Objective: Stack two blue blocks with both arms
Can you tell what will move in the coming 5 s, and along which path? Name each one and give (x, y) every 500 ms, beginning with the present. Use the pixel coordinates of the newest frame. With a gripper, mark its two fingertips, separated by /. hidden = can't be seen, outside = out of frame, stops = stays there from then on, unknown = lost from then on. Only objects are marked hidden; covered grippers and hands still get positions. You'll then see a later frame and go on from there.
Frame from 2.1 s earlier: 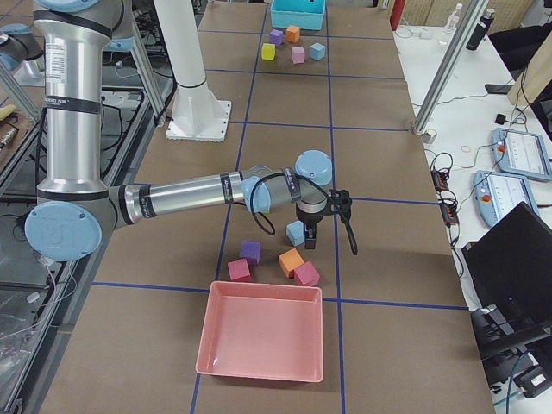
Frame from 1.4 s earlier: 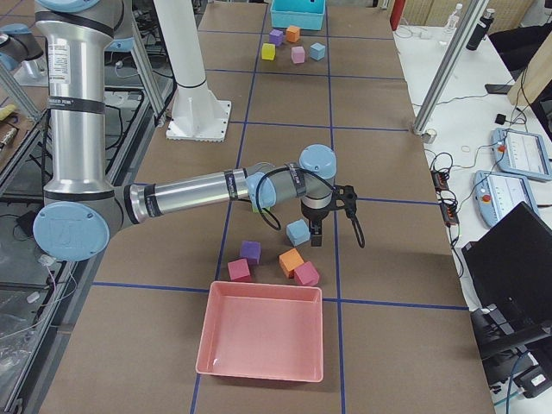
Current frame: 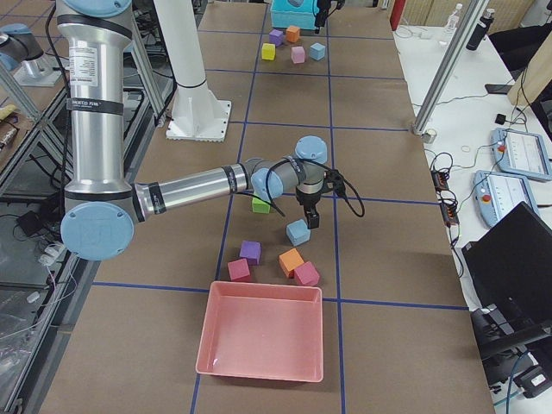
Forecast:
robot's left gripper: (322, 25)/(317, 31) (324, 29)/(318, 36) (324, 33)/(318, 40) (327, 38)/(320, 45) (326, 38)/(319, 46) (323, 38)/(317, 45) stops
robot's right gripper: (303, 205)/(310, 227) (300, 204)/(309, 224) (298, 209)/(309, 228) (299, 208)/(310, 228) (299, 207)/(310, 227) (298, 208)/(310, 228) (296, 216)/(309, 235) (295, 219)/(307, 239) (292, 220)/(303, 239) stops

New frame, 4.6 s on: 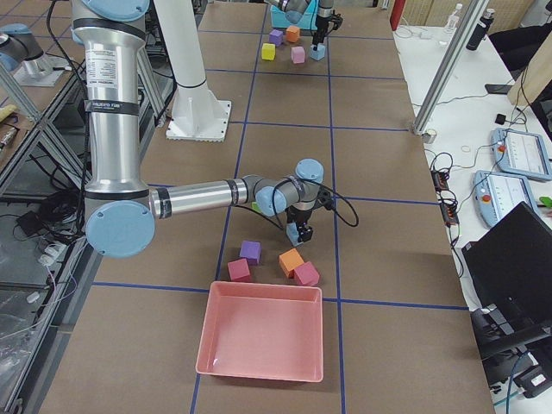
light blue block: (298, 232) (302, 223) (307, 213) (311, 195) (312, 170) (314, 144) (314, 128) (313, 123) stops
light blue block: (317, 52) (317, 52) (317, 52) (317, 52) (317, 53) (317, 53) (319, 52) (322, 54) (323, 59) (325, 63) hidden
robot's left gripper: (321, 41)/(315, 48) (321, 41)/(315, 48) (321, 41)/(315, 48) (320, 41)/(313, 48) (319, 44)/(312, 51) (319, 48)/(313, 54) (321, 49)/(317, 54) (325, 46)/(323, 51) (325, 53)/(326, 58) (322, 61)/(323, 65) (320, 65)/(322, 70)
robot's right gripper: (290, 222)/(300, 240) (292, 222)/(301, 236) (299, 213)/(307, 224) (311, 188)/(317, 199) (313, 155)/(317, 166) (313, 137)/(315, 147) (311, 121)/(312, 130) (313, 115)/(314, 124) stops

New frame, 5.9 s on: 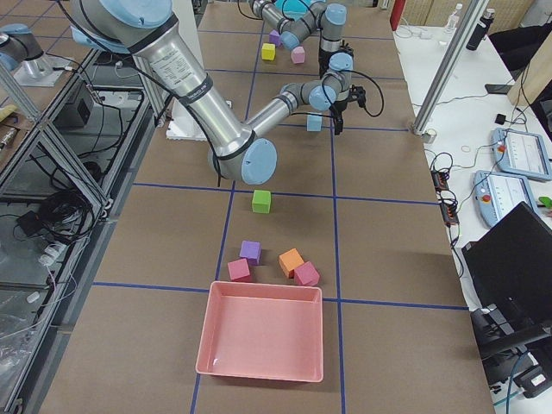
robot's left gripper: (321, 85)/(323, 91) (318, 94)/(319, 100) (318, 100)/(318, 106) (318, 104)/(318, 110) (318, 102)/(319, 111) (320, 96)/(321, 107) (333, 71)/(333, 79) (346, 17)/(341, 24) outside outside outside
robot's right gripper: (333, 118)/(336, 133) (337, 126)/(341, 142) (338, 130)/(342, 146) (338, 131)/(342, 147) (338, 132)/(342, 147) (341, 130)/(346, 146) (357, 136)/(362, 155) (352, 170)/(358, 192) (331, 205)/(334, 232) (313, 225)/(311, 253) (299, 237)/(297, 266)

